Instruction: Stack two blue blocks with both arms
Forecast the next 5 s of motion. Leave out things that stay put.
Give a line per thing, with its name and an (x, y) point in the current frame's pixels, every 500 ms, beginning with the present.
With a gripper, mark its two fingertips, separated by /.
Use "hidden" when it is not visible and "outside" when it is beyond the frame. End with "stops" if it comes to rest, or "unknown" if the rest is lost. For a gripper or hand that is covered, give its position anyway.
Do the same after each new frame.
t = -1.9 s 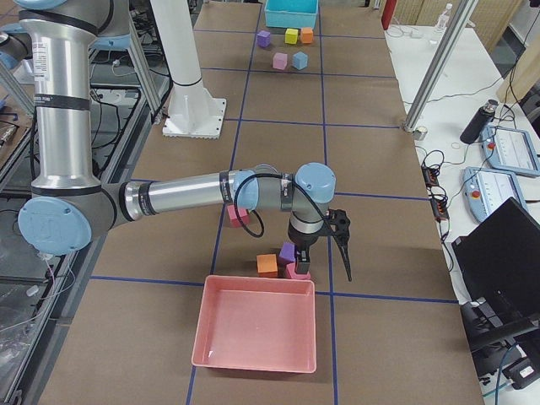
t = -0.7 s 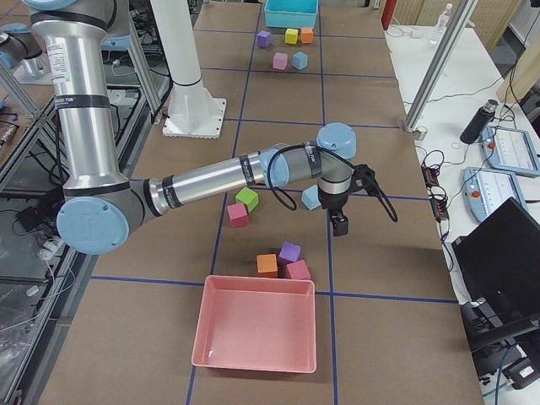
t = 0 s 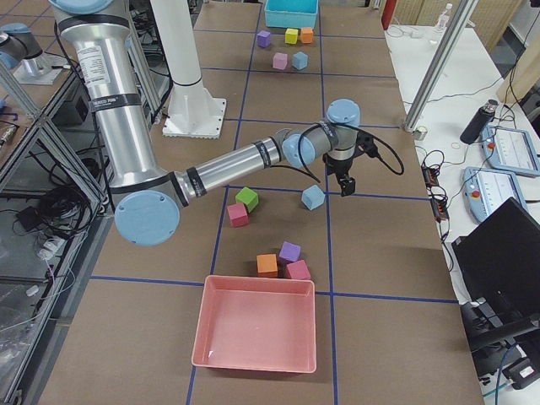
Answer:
light blue block: (313, 197) (313, 197) (313, 197) (312, 198) (315, 187) (319, 171) (317, 156) (305, 140) (292, 123) (286, 117) (286, 118)
robot's right gripper: (331, 177)/(344, 196) (321, 177)/(335, 192) (316, 183)/(329, 198) (311, 186)/(324, 201) (309, 195)/(317, 206) (314, 181)/(320, 191) (319, 142)/(321, 152) (302, 112)/(301, 120) (291, 112)/(290, 119) (286, 115)/(286, 122) (289, 109)/(289, 120)

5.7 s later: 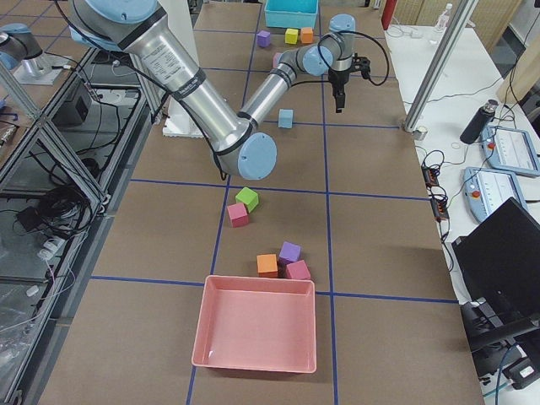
robot's left gripper: outside outside (314, 14)/(318, 18) (303, 36)/(308, 42) (294, 49)/(299, 56) (290, 55)/(297, 63) (291, 60)/(298, 68) (292, 60)/(299, 68) (291, 59)/(298, 66) (296, 61)/(303, 68) (300, 62)/(308, 70)
robot's right gripper: (335, 98)/(338, 113) (355, 133)/(364, 153) (347, 191)/(359, 214) (327, 228)/(337, 253) (324, 232)/(334, 258) stops

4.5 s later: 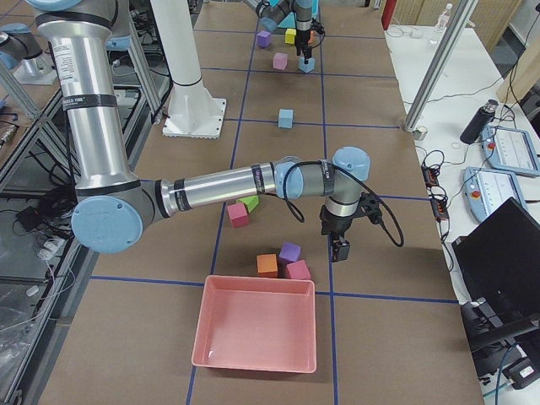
light blue block: (306, 63) (306, 63) (306, 64) (306, 64) (310, 72) (313, 80) (305, 93) (296, 98) (288, 103) (286, 105) (283, 107)
robot's left gripper: (296, 61)/(303, 68) (300, 62)/(308, 70) (300, 63)/(307, 71) (302, 66)/(307, 71) (312, 66)/(316, 72) (312, 81)/(314, 88) (305, 94)/(305, 101) (294, 101)/(293, 108) (289, 104)/(288, 111) (285, 108)/(283, 115) (284, 107)/(282, 116)

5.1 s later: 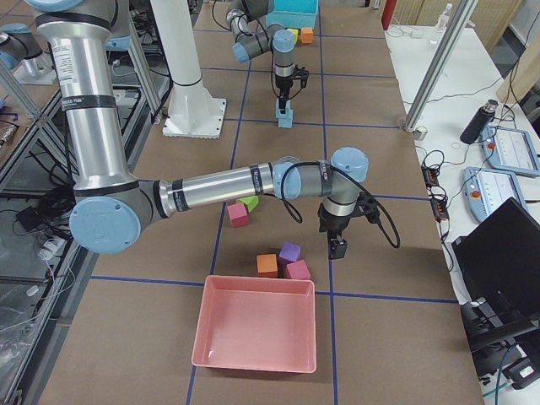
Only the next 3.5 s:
robot's left gripper: (284, 105)/(282, 116) (294, 85)/(292, 95) (319, 44)/(315, 53) (319, 14)/(315, 23) (305, 1)/(303, 9) outside/(295, 2) stops
robot's right gripper: (323, 232)/(332, 258) (323, 232)/(332, 257) (317, 238)/(326, 264) (304, 255)/(310, 283) stops

